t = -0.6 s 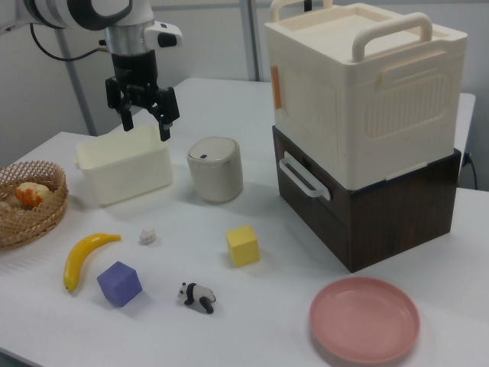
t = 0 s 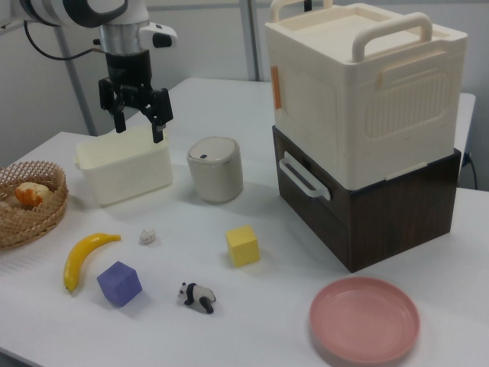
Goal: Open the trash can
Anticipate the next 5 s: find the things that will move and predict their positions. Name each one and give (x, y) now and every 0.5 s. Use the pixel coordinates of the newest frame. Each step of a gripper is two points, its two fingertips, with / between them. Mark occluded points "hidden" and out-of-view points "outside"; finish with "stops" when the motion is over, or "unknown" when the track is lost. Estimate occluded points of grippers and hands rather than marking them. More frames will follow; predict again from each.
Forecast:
black robot gripper: (121, 131)/(158, 141) (119, 131)/(157, 141) (118, 131)/(156, 141) (117, 131)/(154, 141) (139, 123)/(169, 130) (161, 116)/(183, 119) (175, 129)/(190, 132) (188, 143)/(198, 145) (201, 156)/(205, 157) stops

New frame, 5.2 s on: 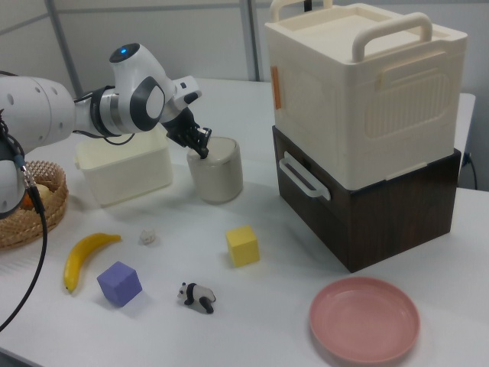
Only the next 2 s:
beige trash can lid: (212, 150) (218, 126) stops
black robot gripper: (202, 157)/(205, 158) (192, 137)/(197, 138) (163, 137)/(180, 140) (131, 141)/(161, 145) (112, 143)/(151, 148)

